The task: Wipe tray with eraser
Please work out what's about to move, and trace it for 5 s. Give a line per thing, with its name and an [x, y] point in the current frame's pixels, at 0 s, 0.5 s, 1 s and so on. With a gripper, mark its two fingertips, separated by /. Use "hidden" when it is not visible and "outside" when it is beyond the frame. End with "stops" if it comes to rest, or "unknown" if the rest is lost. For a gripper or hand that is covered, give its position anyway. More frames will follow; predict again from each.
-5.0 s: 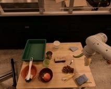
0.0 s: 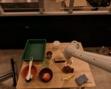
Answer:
robot's right gripper: [67, 62]/[62, 51] [67, 61]/[62, 51] [66, 61]/[61, 51] [66, 61]/[61, 51] [66, 61]/[61, 52] [65, 61]/[62, 53] [64, 58]/[63, 56] [65, 57]/[64, 55] [66, 57]/[64, 54] [67, 60]/[63, 52] [66, 62]/[61, 53]

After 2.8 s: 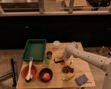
wooden eraser with black felt: [59, 60] [60, 60] [61, 60] [60, 60] [60, 60] [60, 60] [59, 60] [59, 60] [59, 59] [59, 59] [58, 58]
robot's right gripper: [65, 59]/[63, 55] [65, 58]/[64, 55] [65, 57]/[64, 55] [66, 59]/[64, 53] [66, 61]/[62, 52] [66, 62]/[61, 53] [64, 63]/[59, 54] [63, 63]/[58, 54] [62, 63]/[57, 54] [62, 63]/[57, 54] [61, 60]/[59, 57]

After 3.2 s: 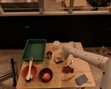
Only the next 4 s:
wooden eraser with black felt: [59, 60] [59, 60] [59, 59] [59, 58] [58, 58] [58, 57] [58, 57] [57, 56] [57, 55]
robot's right gripper: [64, 63]/[59, 54] [63, 63]/[58, 54] [62, 63]/[57, 54] [61, 62]/[58, 55] [60, 59]/[60, 58] [61, 58]/[60, 57] [61, 56]/[60, 56] [60, 55]/[60, 54] [59, 54]/[58, 53]

